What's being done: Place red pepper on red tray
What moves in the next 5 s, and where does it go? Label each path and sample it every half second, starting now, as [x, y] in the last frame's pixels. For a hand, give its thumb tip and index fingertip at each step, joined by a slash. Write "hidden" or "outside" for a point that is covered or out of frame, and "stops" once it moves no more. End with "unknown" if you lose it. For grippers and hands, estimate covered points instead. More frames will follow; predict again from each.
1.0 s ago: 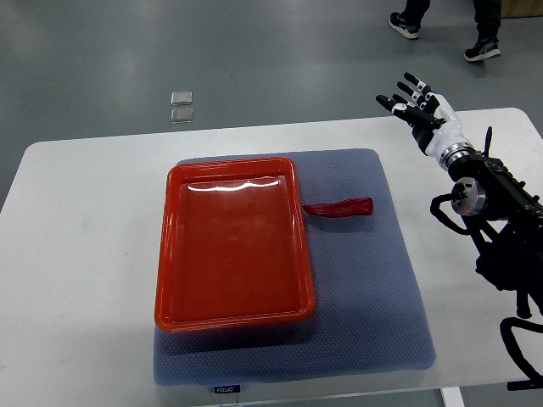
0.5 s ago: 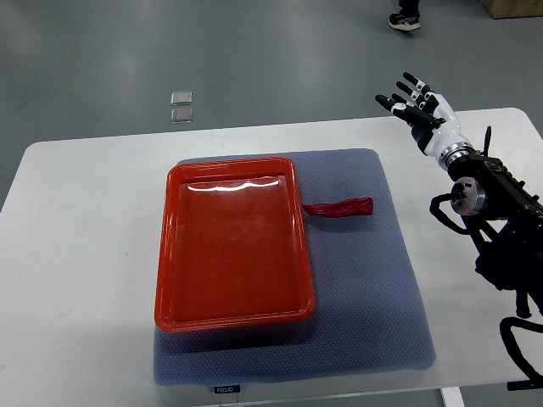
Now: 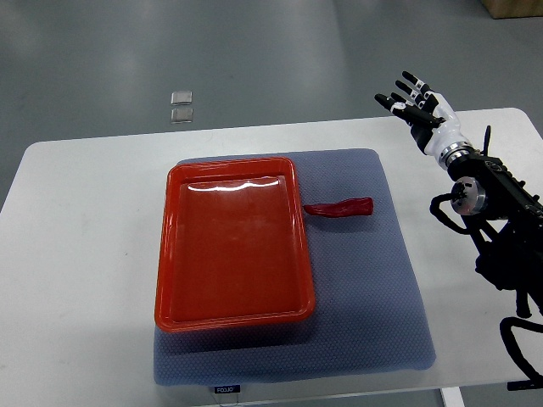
red pepper: [341, 208] [341, 208] [341, 208] [341, 208] [341, 208] [341, 209] [341, 212] [341, 213] [342, 212] [341, 199] [291, 169]
white and black robot hand: [394, 108]/[376, 97] [399, 105]/[382, 93] [399, 97]/[382, 85] [375, 109]/[368, 81] [345, 153]/[340, 100] [357, 203]/[325, 156] [364, 219]/[327, 180] [361, 220]/[327, 188] [359, 220]/[332, 196] [356, 207]/[333, 187] [306, 176]/[284, 155]

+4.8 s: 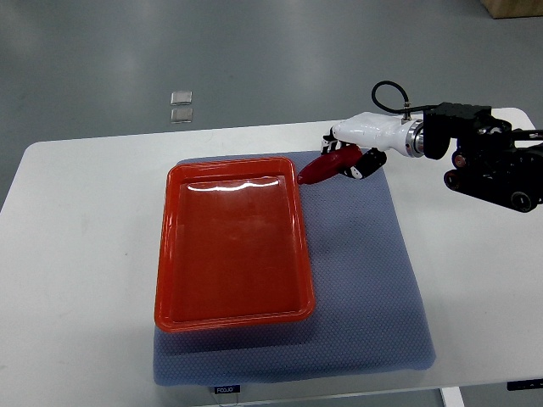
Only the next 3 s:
red pepper: [330, 165] [233, 176] [234, 187] [234, 199] [235, 211] stops
white and black robot hand: [344, 172]/[323, 152] [249, 181]/[225, 161] [264, 163]/[244, 133] [279, 144]/[263, 104] [294, 126]/[282, 75] [345, 116]/[330, 85] [396, 105]/[378, 95]

